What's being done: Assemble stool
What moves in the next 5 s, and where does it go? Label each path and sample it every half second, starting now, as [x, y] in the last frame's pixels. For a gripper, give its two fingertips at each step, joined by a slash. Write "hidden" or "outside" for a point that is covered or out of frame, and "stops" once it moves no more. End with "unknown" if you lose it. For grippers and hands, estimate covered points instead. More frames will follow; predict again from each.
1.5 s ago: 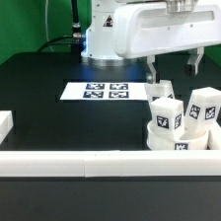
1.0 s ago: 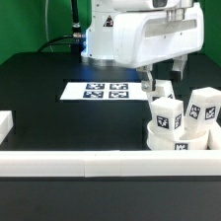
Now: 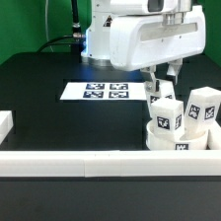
white stool leg: [162, 101] [166, 101] [169, 101] [172, 101] [175, 103] [177, 104] stops
white stool leg: [168, 119] [167, 119] [165, 118] [163, 117] [159, 116] [155, 115] stops
white stool leg: [202, 110] [202, 111] [203, 112] [203, 113] [201, 114] [200, 114] stops
gripper: [155, 90]/[168, 86] [156, 89]/[175, 88] [161, 88]/[181, 88] [165, 87]/[182, 89] [172, 86]/[180, 90] [177, 86]/[180, 91] [182, 73]/[198, 80] [176, 73]/[207, 77] [172, 75]/[212, 75] [171, 79]/[208, 74] [174, 81]/[204, 73]

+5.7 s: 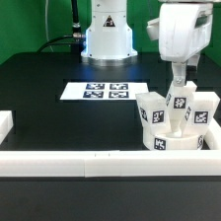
white stool leg: [178, 105] [178, 105] [178, 105] [174, 105] [172, 105] [170, 106] [171, 106] [172, 106] [179, 104] [181, 104] [182, 104]
round white stool seat: [173, 138] [173, 138] [173, 138] [171, 139] [169, 139] [166, 138] [165, 137] [170, 136] [176, 134] stops
white stool leg: [154, 114] [154, 114] [154, 114] [153, 115] [152, 115] [146, 113] [144, 111] [148, 109] [153, 106] [153, 104] [154, 102]
white stool leg: [200, 115] [200, 115] [200, 115] [197, 114] [196, 113] [192, 114] [190, 115] [193, 115] [193, 114] [190, 114] [188, 114]
gripper: [181, 84]/[189, 77] [183, 89]/[180, 80] [181, 90]/[177, 83] [173, 89]/[171, 85] [167, 89]/[173, 85] [164, 88]/[179, 87] [163, 88]/[182, 88] [165, 87]/[185, 88] [177, 85]/[194, 88] [181, 85]/[193, 89] [188, 85]/[189, 89]

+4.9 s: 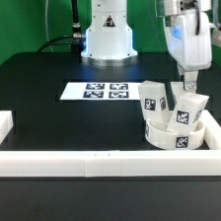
white stool leg: [188, 114] [186, 114] [185, 114] [185, 114] [185, 114] [185, 114] [185, 114] [185, 114] [184, 114] stops
gripper: [187, 85]/[190, 89] [190, 85]/[188, 90] [191, 72]/[194, 81] [189, 74]/[214, 80] [184, 77]/[219, 78] [184, 80]/outside [186, 83]/[219, 78] [182, 90]/[204, 82] [180, 92]/[198, 84] [183, 90]/[193, 86] [181, 89]/[198, 87]

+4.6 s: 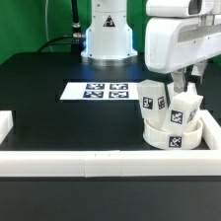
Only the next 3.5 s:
white stool leg: [182, 104] [187, 103] [191, 103] [194, 103] [198, 103] stops
round white stool seat: [173, 132] [174, 132] [175, 132] [174, 131] [174, 130] [170, 127] [171, 124] [172, 123]
white stool leg: [153, 102] [155, 101] [156, 101] [156, 100] [158, 98] [158, 96] [164, 92] [169, 90]
white stool leg: [182, 114] [183, 114] [182, 114] [180, 113] [175, 112] [167, 109] [165, 107] [161, 105]
gripper: [183, 90]/[193, 86] [181, 89]/[199, 87] [182, 88]/[202, 88] [186, 87]/[204, 89] [189, 86]/[203, 89] [191, 86]/[196, 90] [198, 85]/[195, 90] [200, 84]/[192, 91]

